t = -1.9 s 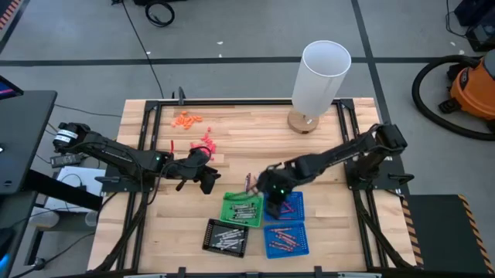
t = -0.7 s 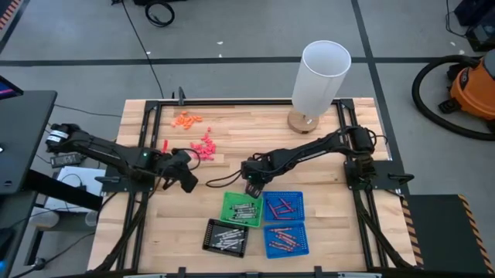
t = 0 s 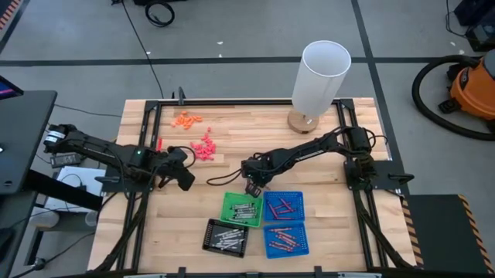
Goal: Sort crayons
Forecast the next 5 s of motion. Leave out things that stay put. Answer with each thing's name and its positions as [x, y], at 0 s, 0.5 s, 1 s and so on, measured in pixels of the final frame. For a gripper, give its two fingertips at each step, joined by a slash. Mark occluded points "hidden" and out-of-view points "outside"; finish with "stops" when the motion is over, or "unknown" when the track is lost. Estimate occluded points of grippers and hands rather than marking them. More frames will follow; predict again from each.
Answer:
robot's left gripper: [188, 171]/[192, 175] [187, 170]/[191, 173] [188, 168]/[192, 171] [189, 167]/[193, 171] [192, 167]/[196, 171] [194, 165]/[197, 169] [196, 164]/[200, 168] [193, 167]/[197, 171] [184, 168]/[188, 172] stops
robot's right gripper: [257, 180]/[258, 179] [255, 176]/[256, 175] [249, 205]/[249, 204] [277, 233]/[277, 231] [280, 235]/[280, 231] [261, 199]/[262, 194] [250, 174]/[253, 170] [250, 176]/[253, 173] [247, 176]/[251, 173] [252, 176]/[256, 174] [252, 177]/[254, 173]

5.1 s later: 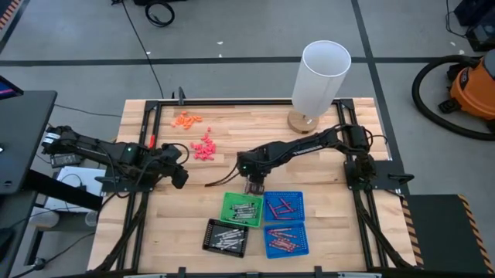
red crayon: [248, 183] [248, 183] [248, 183] [248, 182] hidden hidden [279, 206] stops
gray crayon: [246, 185] [246, 185] [246, 185] [241, 181] [229, 174] [217, 170] [212, 167] [213, 167] hidden hidden hidden
robot's left gripper: [184, 168]/[188, 172] [185, 168]/[189, 171] [185, 167]/[189, 171] [185, 167]/[189, 171] [189, 162]/[194, 165] [195, 166]/[199, 169] [198, 174]/[202, 177] [200, 171]/[207, 175] [207, 169]/[214, 174] [208, 171]/[210, 173] [208, 172]/[208, 172]
robot's right gripper: [252, 180]/[253, 176] [250, 186]/[249, 181] [253, 183]/[251, 179] [256, 183]/[255, 180] [251, 179]/[251, 178] [271, 196]/[270, 195] [293, 205]/[292, 203] [291, 206]/[289, 201] [287, 196]/[286, 190] [284, 196]/[283, 190] [282, 194]/[281, 188]

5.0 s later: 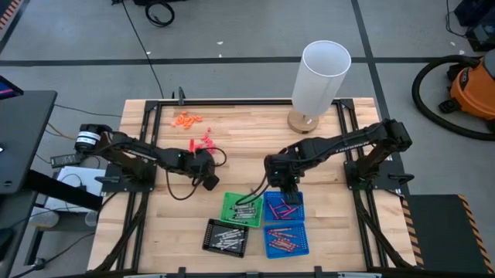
gray crayon: hidden [220, 170] [227, 184] [231, 192] hidden [242, 206] stops
robot's left gripper: [208, 172]/[208, 172] [215, 174]/[215, 174] [223, 187]/[223, 187] [231, 198]/[231, 199] [239, 206]/[239, 208] [243, 195]/[242, 203] [248, 182]/[246, 189] [252, 185]/[250, 190] [256, 189]/[252, 194] stops
robot's right gripper: [282, 194]/[281, 188] [278, 189]/[278, 183] [280, 175]/[281, 170] [279, 171]/[281, 166] [277, 172]/[279, 167] [274, 175]/[276, 169] [285, 175]/[287, 170] [289, 168]/[291, 163] stops

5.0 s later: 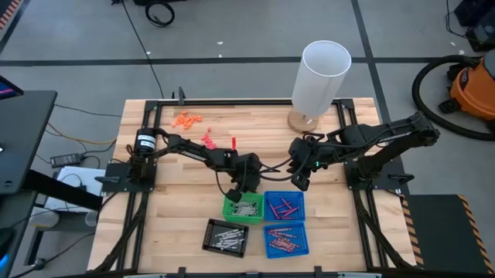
red crayon: [280, 206] [292, 202] stops
red crayon: [259, 195] [266, 197] [272, 177] [287, 133] [290, 130] [290, 130] hidden hidden hidden hidden hidden
blue basket: [284, 206] [295, 203] stops
robot's left gripper: [255, 190]/[253, 193] [254, 191]/[254, 191] [254, 186]/[254, 186] [253, 161]/[253, 161] [241, 153]/[241, 153] [236, 167]/[236, 167] [233, 179]/[234, 179] [233, 178]/[233, 178] [228, 182]/[229, 182] stops
robot's right gripper: [288, 171]/[290, 166] [288, 171]/[290, 166] [287, 171]/[289, 166] [288, 170]/[291, 165] [287, 164]/[291, 160] [272, 157]/[275, 153] [271, 155]/[275, 152] [274, 147]/[278, 143] [270, 146]/[273, 143] stops

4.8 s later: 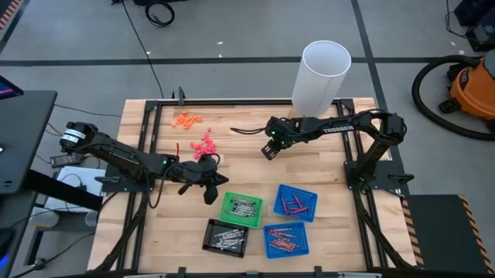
robot's right gripper: [269, 147]/[273, 144] [269, 147]/[273, 145] [279, 141]/[282, 138] [277, 126]/[281, 122] [280, 131]/[286, 122] [278, 138]/[283, 131] [276, 135]/[280, 129] [281, 130]/[285, 124] [283, 127]/[287, 122] [284, 134]/[287, 128] [282, 137]/[284, 134]

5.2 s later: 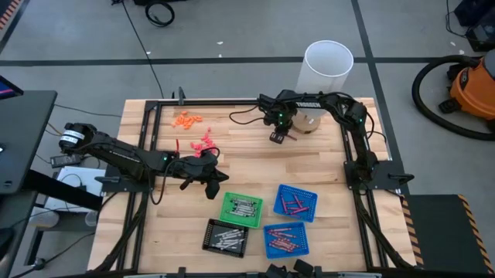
red crayon: [289, 136] [287, 139] [281, 145] [277, 150] hidden hidden hidden [296, 198] stops
robot's left gripper: [229, 178]/[229, 178] [229, 178]/[229, 178] [229, 177]/[229, 179] [227, 179]/[229, 183] [214, 189]/[215, 193] [215, 190]/[217, 194] [218, 185]/[219, 189] [209, 164]/[210, 167] [205, 156]/[206, 159] [197, 153]/[197, 155] [190, 148]/[191, 150]
robot's right gripper: [282, 137]/[283, 136] [282, 138]/[283, 137] [276, 143]/[276, 142] [272, 153]/[272, 153] [269, 171]/[269, 170] [285, 196]/[286, 195] [288, 197]/[292, 191] [280, 176]/[283, 172] [283, 150]/[286, 148] [290, 135]/[292, 133] [299, 126]/[301, 125]

